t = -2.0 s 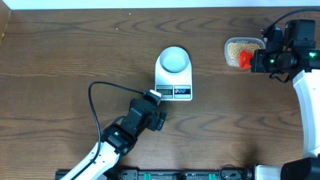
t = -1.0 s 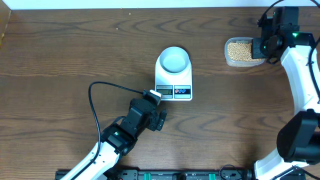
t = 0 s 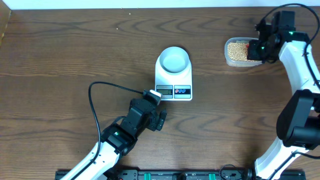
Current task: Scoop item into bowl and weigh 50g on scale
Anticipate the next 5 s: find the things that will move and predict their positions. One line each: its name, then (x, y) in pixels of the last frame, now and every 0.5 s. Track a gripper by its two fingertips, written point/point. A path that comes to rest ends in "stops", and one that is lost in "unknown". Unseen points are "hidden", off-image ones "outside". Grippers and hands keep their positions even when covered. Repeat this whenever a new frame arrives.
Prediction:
red scoop: (250, 51) (248, 52) (245, 53) (249, 53) (251, 50) (253, 48) (249, 43) (230, 40) (205, 44) (188, 51) (180, 57)
robot's right gripper: (250, 54)/(250, 54) (250, 54)/(250, 54) (246, 54)/(246, 54) (257, 54)/(257, 54) (262, 52)/(262, 52) (266, 51)/(266, 51) (265, 47)/(265, 47) (242, 43)/(242, 43) (215, 43)/(215, 43) (200, 51)/(200, 51) (189, 56)/(189, 56)

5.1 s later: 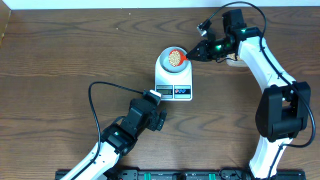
red scoop: (178, 57) (178, 57) (177, 57) hidden hidden hidden (225, 39) (250, 54) (247, 54) stops
robot's right gripper: (187, 56)/(187, 56) (186, 57)/(186, 57) (181, 58)/(181, 58) (177, 60)/(177, 60) (177, 59)/(177, 59) (184, 50)/(184, 50) (234, 44)/(234, 44) (251, 53)/(251, 53) (243, 56)/(243, 56) (244, 55)/(244, 55) (253, 53)/(253, 53)

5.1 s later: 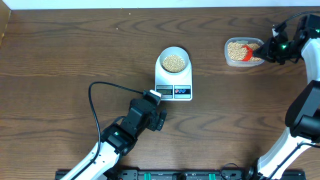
red scoop: (246, 53) (252, 51) (252, 49) (254, 46) (235, 40) (200, 46) (179, 49) (180, 53) (179, 55) (180, 54) (178, 55)
robot's right gripper: (254, 53)/(254, 53) (263, 52)/(263, 52) (264, 51)/(264, 51) (268, 49)/(268, 49) (249, 44)/(249, 44) (214, 47)/(214, 47) (191, 49)/(191, 49) (191, 51)/(191, 51) (187, 55)/(187, 55) (187, 52)/(187, 52) (183, 55)/(183, 55)

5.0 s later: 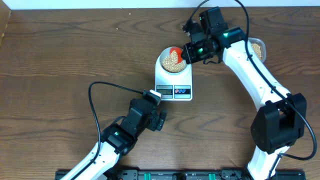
red scoop: (178, 55) (178, 55) (178, 55) (178, 55) (177, 56) (177, 54) (182, 47) (195, 40) (200, 38) (215, 30) (242, 43)
robot's right gripper: (183, 55)/(183, 55) (183, 56)/(183, 56) (183, 56)/(183, 56) (183, 56)/(183, 56) (183, 56)/(183, 56) (185, 54)/(185, 54) (194, 46)/(194, 46) (211, 42)/(211, 42) (216, 42)/(216, 42) (227, 31)/(227, 31) (256, 44)/(256, 44)

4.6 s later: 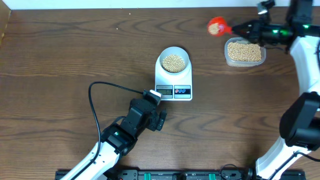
red scoop: (219, 27) (247, 46) (254, 41) hidden hidden hidden (193, 30) (178, 43) (177, 53) (177, 56) (176, 56)
robot's right gripper: (235, 29)/(235, 29) (259, 47)/(259, 47) (258, 40)/(258, 40) (252, 41)/(252, 41) (250, 39)/(250, 39) (231, 34)/(231, 34) (194, 33)/(194, 33) (185, 48)/(185, 48) (184, 54)/(184, 54) stops

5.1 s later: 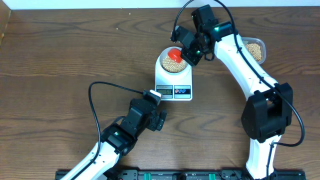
red scoop: (175, 55) (170, 60) (170, 64) (172, 60) (174, 57) (175, 55) (173, 55) (175, 53) (175, 51) stops
robot's right gripper: (182, 56)/(182, 56) (177, 62)/(177, 62) (177, 64)/(177, 64) (179, 63)/(179, 63) (185, 57)/(185, 57) (185, 53)/(185, 53) (185, 53)/(185, 53) (186, 52)/(186, 52) (186, 50)/(186, 50) (184, 51)/(184, 51) (187, 49)/(187, 49)

